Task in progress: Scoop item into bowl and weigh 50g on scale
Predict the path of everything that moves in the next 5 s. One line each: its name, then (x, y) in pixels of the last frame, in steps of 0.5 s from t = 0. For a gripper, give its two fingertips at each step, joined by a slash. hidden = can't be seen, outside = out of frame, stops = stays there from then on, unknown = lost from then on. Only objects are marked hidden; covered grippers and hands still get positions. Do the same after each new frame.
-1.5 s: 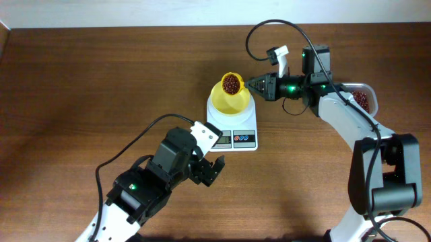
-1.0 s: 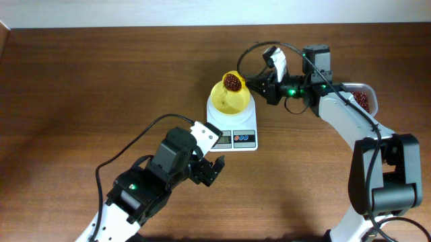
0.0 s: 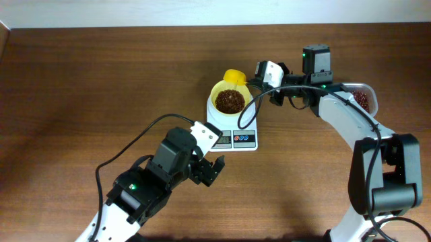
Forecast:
yellow scoop: (238, 78) (244, 74) (251, 70) (328, 84) (361, 87) (361, 98) (364, 101) (362, 100) (350, 106) (345, 104) (350, 101)
robot's right gripper: (249, 82)/(249, 82) (245, 84)/(245, 84) (264, 70)/(264, 70) (338, 86)/(338, 86) (367, 89)/(367, 89) (366, 98)/(366, 98) (366, 107)/(366, 107) (367, 101)/(367, 101) (351, 111)/(351, 111) (342, 110)/(342, 110) (355, 110)/(355, 110)

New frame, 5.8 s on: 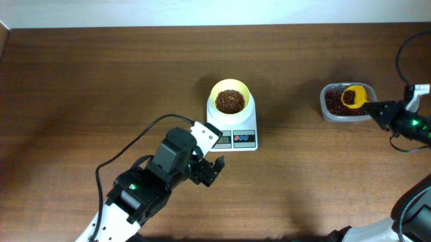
yellow scoop: (357, 97) (317, 89) (276, 81) (249, 76) (242, 76) (238, 77) stops
robot's right gripper: (365, 105)/(365, 105) (350, 96)/(350, 96) (288, 75)/(288, 75) (258, 81)/(258, 82) (257, 81)/(257, 81) (248, 84)/(248, 83) stops

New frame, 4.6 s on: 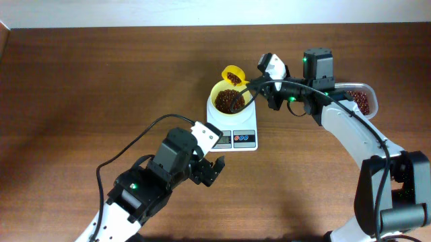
yellow scoop: (236, 77) (236, 77) (236, 76) (236, 76) (236, 76) (236, 76) (237, 65) (286, 47) (341, 42) hidden hidden
robot's right gripper: (248, 83)/(248, 83) (248, 83)/(248, 83) (249, 83)/(249, 83) (249, 83)/(249, 83) (249, 83)/(249, 83) (249, 83)/(249, 83) (249, 77)/(249, 77) (284, 39)/(284, 39) (340, 67)/(340, 67) (350, 97)/(350, 97) (340, 101)/(340, 101)

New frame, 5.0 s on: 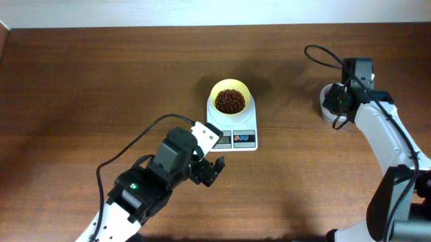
yellow scoop: hidden (335, 99) (344, 96) (324, 83) (283, 65) (246, 76) (238, 77) (235, 75) (235, 75) (237, 73) (241, 67)
robot's right gripper: (341, 102)/(341, 102) (333, 100)/(333, 100) (351, 100)/(351, 100) (345, 89)/(345, 90) (291, 72)/(291, 73) (255, 82)/(255, 82) (247, 85)/(247, 85) (247, 82)/(247, 82) (247, 82)/(247, 82) (247, 82)/(247, 82) (239, 89)/(239, 89)

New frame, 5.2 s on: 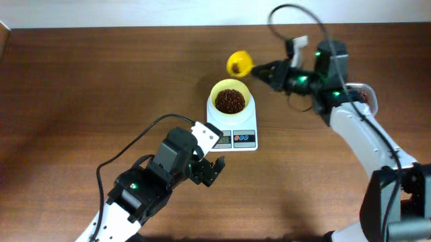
yellow scoop: (242, 65) (340, 59) (354, 85) (355, 94) (358, 96) (362, 96) (356, 103) (355, 106) (345, 106) (344, 110) (345, 110)
robot's right gripper: (253, 70)/(253, 70) (357, 65)/(357, 65) (365, 93)/(365, 93) (375, 107)/(375, 107) (361, 102)/(362, 102) (368, 103)/(368, 103) (360, 99)/(360, 99) (363, 101)/(363, 101) (346, 91)/(349, 106) (337, 104)/(347, 135) (339, 97)/(361, 122)

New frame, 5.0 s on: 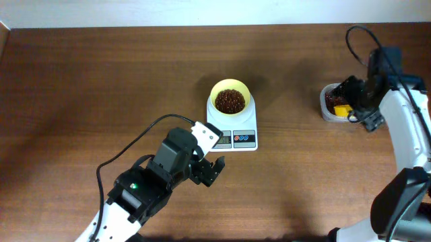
robot's left gripper: (194, 135)/(223, 157) (194, 135)/(222, 157) (194, 135)/(223, 157) (194, 135)/(223, 157) (194, 135)/(223, 157) (194, 135)/(223, 157) (194, 135)/(223, 157) (194, 136)/(222, 158) (200, 144)/(230, 147) (205, 147)/(235, 147) (205, 149)/(235, 150)
robot's right gripper: (339, 97)/(361, 122) (351, 91)/(391, 100) (354, 98)/(395, 100) (354, 95)/(396, 96) stops

